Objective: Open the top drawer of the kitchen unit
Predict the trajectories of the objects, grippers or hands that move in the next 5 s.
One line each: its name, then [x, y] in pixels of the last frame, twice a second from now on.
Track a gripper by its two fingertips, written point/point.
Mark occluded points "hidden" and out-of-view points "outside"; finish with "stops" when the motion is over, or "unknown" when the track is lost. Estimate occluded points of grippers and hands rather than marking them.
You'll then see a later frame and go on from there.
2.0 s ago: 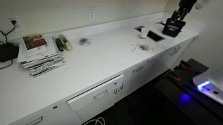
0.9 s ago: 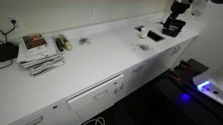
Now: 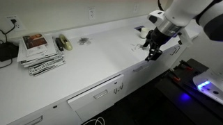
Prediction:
gripper: [144, 47]/[146, 60] [143, 48]/[146, 61] [139, 68]/[145, 84] [132, 87]/[138, 104] [126, 94]/[128, 108] [125, 94]/[127, 108] [121, 96]/[124, 109] [117, 96]/[119, 105] [115, 96]/[118, 105] [112, 95]/[115, 101] [107, 92]/[110, 98]

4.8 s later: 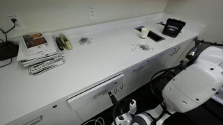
white-fronted wooden drawer: [95, 91] [95, 91] [95, 91] [96, 91] [98, 94] [102, 98] [106, 104] [107, 105] stops
crumpled white paper: hidden hidden hidden hidden hidden [90, 106] [96, 118] [97, 121] stops
gripper: [109, 93]/[112, 99] [104, 91]/[107, 97] [103, 91]/[105, 94] [104, 93]/[104, 93] [105, 95]/[105, 96] [113, 109]/[114, 110] [122, 124]/[122, 124] outside outside outside outside

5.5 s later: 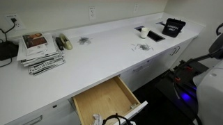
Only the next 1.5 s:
gripper: outside outside [98, 111]/outside [121, 93]/[122, 116]

